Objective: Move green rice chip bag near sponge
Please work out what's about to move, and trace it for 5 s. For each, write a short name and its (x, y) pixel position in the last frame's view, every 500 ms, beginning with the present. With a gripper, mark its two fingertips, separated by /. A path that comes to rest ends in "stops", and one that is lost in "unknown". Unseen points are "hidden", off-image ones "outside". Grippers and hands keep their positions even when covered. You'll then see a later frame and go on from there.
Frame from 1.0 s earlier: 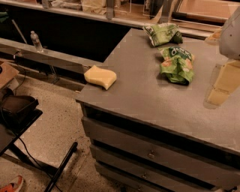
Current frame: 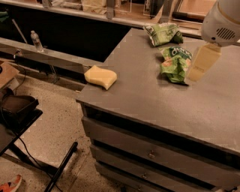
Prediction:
green rice chip bag: (177, 65) (177, 65) (177, 65) (177, 65) (177, 65) (177, 65) (176, 60) (169, 55) (154, 53) (139, 58) (132, 60)
robot gripper with yellow fingers: (189, 82)/(204, 33) (178, 69)/(195, 31) (166, 65)/(186, 35) (166, 71)/(182, 45) (166, 76)/(178, 56) (168, 76)/(175, 64) (168, 72)/(173, 63) (165, 68)/(169, 60) (156, 68)/(159, 59) (144, 72)/(147, 62) (139, 74)/(141, 64)

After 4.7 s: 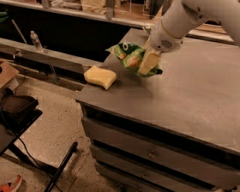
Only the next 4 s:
green rice chip bag: (134, 59) (131, 61) (129, 62) (128, 62) (131, 63) (133, 64) stops
robot gripper with yellow fingers: (141, 73)/(143, 63) (138, 75)/(141, 64) (136, 76)/(138, 66) (136, 76)/(138, 66) (140, 78)/(141, 67) (142, 79)/(142, 68) (142, 82)/(141, 58) (147, 85)/(145, 45) (160, 82)/(164, 34)

